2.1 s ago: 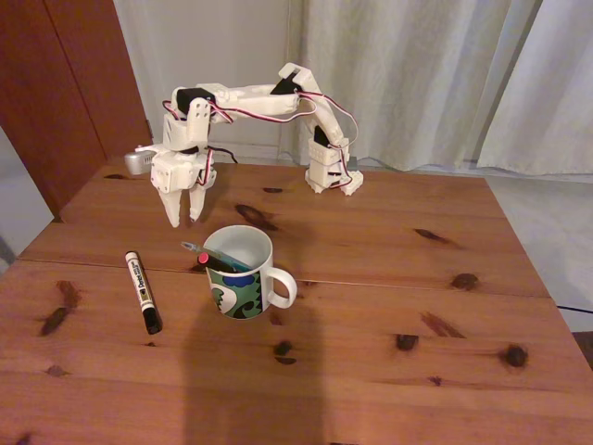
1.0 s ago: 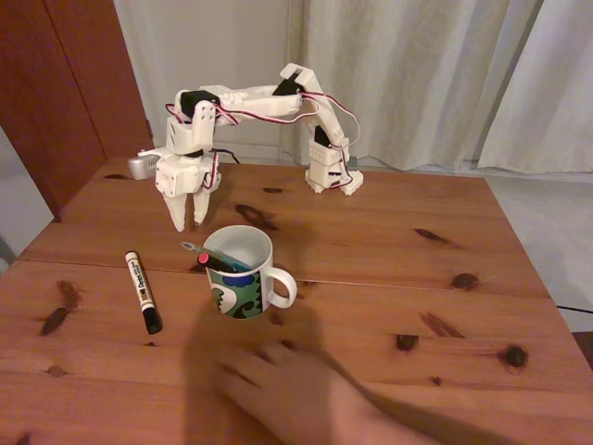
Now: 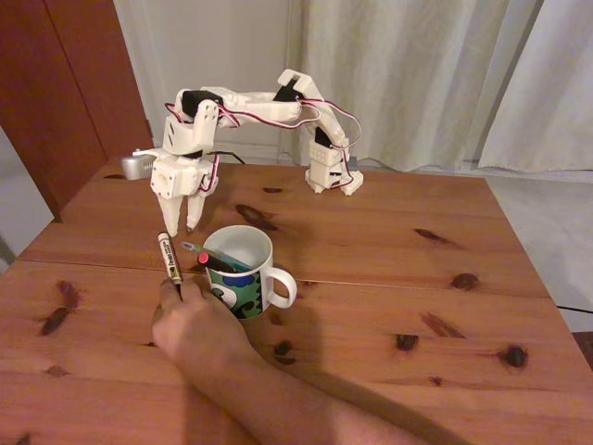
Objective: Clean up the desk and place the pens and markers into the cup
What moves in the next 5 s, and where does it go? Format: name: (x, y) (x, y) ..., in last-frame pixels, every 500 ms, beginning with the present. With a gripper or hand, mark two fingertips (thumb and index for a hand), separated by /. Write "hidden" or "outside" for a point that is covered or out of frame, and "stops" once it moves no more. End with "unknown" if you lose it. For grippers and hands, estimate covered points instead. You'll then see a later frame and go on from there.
human hand: (161, 306)/(168, 280) (166, 301)/(172, 281) (335, 403)/(327, 357) outside outside outside outside outside outside outside outside
gripper: (175, 238)/(185, 233) (175, 238)/(185, 233) (176, 238)/(186, 233) (176, 238)/(186, 233) (179, 240)/(187, 234) (176, 243)/(183, 237) (154, 246)/(163, 241) (163, 255)/(171, 249) (146, 257)/(155, 252) stops

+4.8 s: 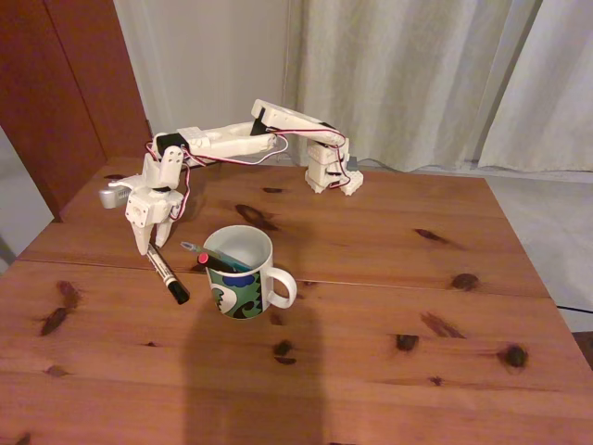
white marker with black cap: (164, 271) (171, 263) (179, 257) (141, 327) (103, 398) (98, 420) (101, 428) (101, 428) (101, 428) (101, 429) (153, 434)
white mug with green pattern: (246, 273) (246, 273) (250, 274) (254, 276) (258, 277) stops
black pen with red end: (227, 270) (227, 270) (232, 273) (236, 274) (241, 276) stops
translucent blue pen: (223, 259) (223, 259) (227, 261) (232, 264) (237, 266) stops
gripper: (148, 257)/(156, 251) (148, 257)/(151, 254) (156, 245)/(159, 243) (185, 232)/(186, 232) (186, 233)/(187, 233) (233, 229)/(233, 228) (298, 209)/(298, 209) (345, 219)/(345, 219) (348, 225)/(348, 225) stops

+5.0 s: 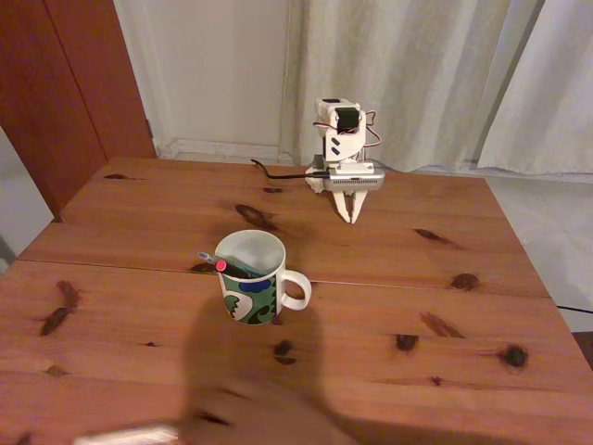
white marker with black cap: (153, 434) (376, 286) (330, 251) stops
human hand: (180, 434)/(190, 400) (379, 313)/(382, 282) (445, 301)/(434, 269) outside outside outside outside outside outside outside outside
gripper: (349, 223)/(349, 223) (349, 223)/(349, 223) (349, 223)/(349, 223) (349, 223)/(349, 223) (349, 223)/(349, 223) (352, 212)/(352, 212) (356, 213)/(356, 213) (341, 235)/(341, 235) (339, 242)/(326, 240) (334, 245)/(319, 244) (334, 241)/(320, 240)

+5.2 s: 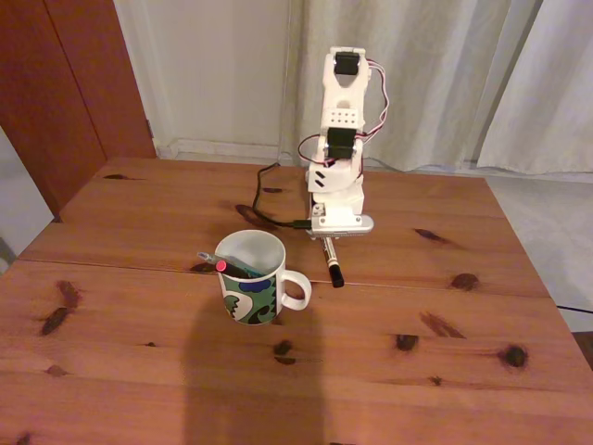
white marker with black cap: (330, 251) (331, 249) (335, 240) (322, 173) (259, 188) (244, 218) (234, 241) (234, 256) (234, 271) stops
gripper: (334, 244)/(320, 243) (335, 248)/(327, 248) (337, 243)/(332, 243) (325, 200)/(318, 199) (274, 214)/(268, 214) (244, 240)/(239, 239) (250, 258)/(245, 256) (246, 258)/(235, 254) (300, 212)/(300, 212) (345, 222)/(344, 222) (346, 223)/(346, 223)

